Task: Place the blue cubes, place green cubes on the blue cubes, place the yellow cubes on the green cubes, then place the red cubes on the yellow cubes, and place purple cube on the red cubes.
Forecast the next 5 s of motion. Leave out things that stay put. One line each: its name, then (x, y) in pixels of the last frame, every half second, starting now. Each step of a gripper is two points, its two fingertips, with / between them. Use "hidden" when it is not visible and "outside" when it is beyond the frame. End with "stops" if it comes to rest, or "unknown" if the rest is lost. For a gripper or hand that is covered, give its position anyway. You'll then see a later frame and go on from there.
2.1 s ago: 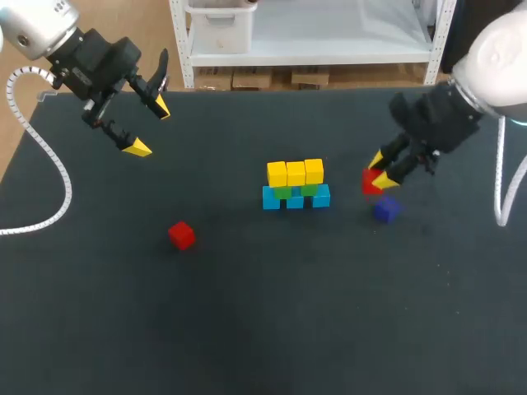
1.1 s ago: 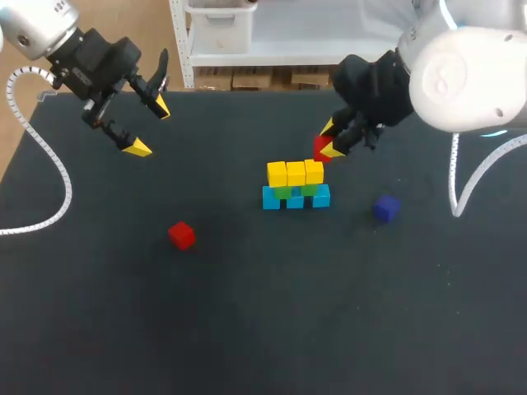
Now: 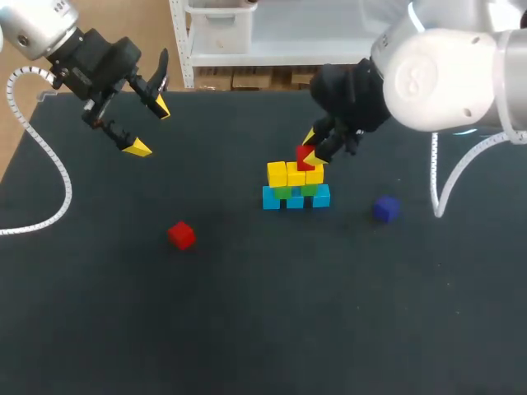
robot's right gripper: (309, 161)/(308, 148) (310, 162)/(309, 149) (310, 163)/(309, 150) (310, 163)/(309, 150) (309, 162)/(308, 149) (309, 162)/(308, 149) (310, 169)/(307, 142) (346, 156)/(341, 118) (417, 169)/(411, 130) (457, 189)/(451, 151) (460, 187)/(451, 150)

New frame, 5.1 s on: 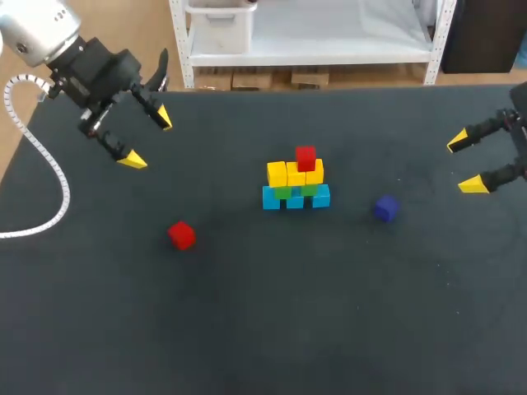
red cube: (182, 235) (182, 235) (182, 235) (182, 235) (182, 235) (185, 226) (191, 179) (220, 155) (251, 154) (272, 153) (279, 158)
robot's left gripper: (168, 128)/(144, 163) (181, 182)/(144, 218) (210, 205)/(172, 239) (202, 213)/(164, 245) (197, 222)/(168, 246) (193, 223)/(181, 234) (192, 169)/(187, 182) (214, 138)/(215, 151) (264, 147)/(263, 160) (273, 146)/(273, 159) (279, 153)/(279, 166)

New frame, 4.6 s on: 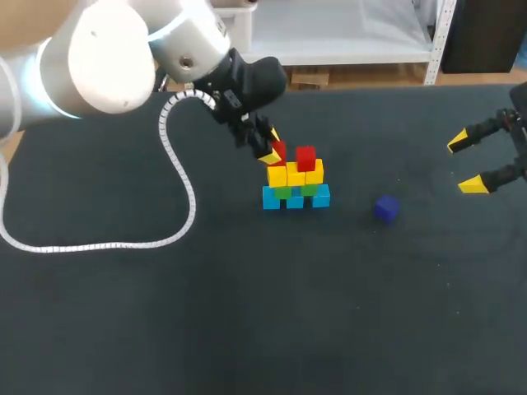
red cube: (277, 153) (280, 159) (283, 160) (285, 159) stops
robot's left gripper: (275, 146)/(275, 159) (280, 153)/(280, 166) (282, 151)/(283, 163) (284, 151)/(285, 164) (285, 151)/(286, 164) (286, 151)/(286, 163) (286, 151)/(287, 163) (286, 152)/(287, 164) (287, 151)/(287, 164) (285, 139)/(288, 174) (259, 121)/(256, 157)

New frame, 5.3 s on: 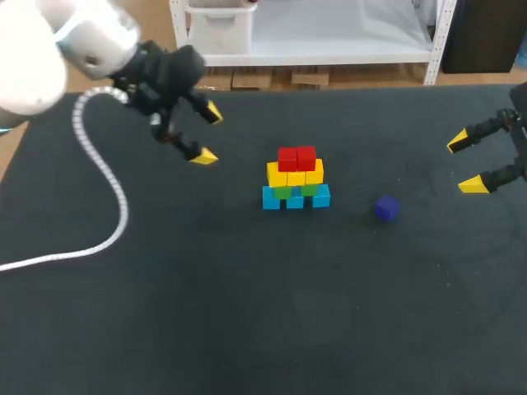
purple cube: (386, 208) (386, 208) (386, 208) (386, 208) (386, 208) (386, 198) (385, 185) (368, 171) (341, 157) (314, 142) (301, 144)
robot's left gripper: (217, 120)/(212, 158) (177, 125)/(167, 164) (174, 123)/(163, 161) stops
robot's right gripper: (460, 187)/(450, 150) (460, 187)/(449, 150) (443, 203)/(415, 162) (421, 221)/(380, 189) (409, 218)/(368, 191) (399, 213)/(377, 197) (392, 202)/(380, 192) (389, 149)/(383, 136) (353, 130)/(354, 118) (317, 142)/(318, 128) (303, 151)/(304, 137)

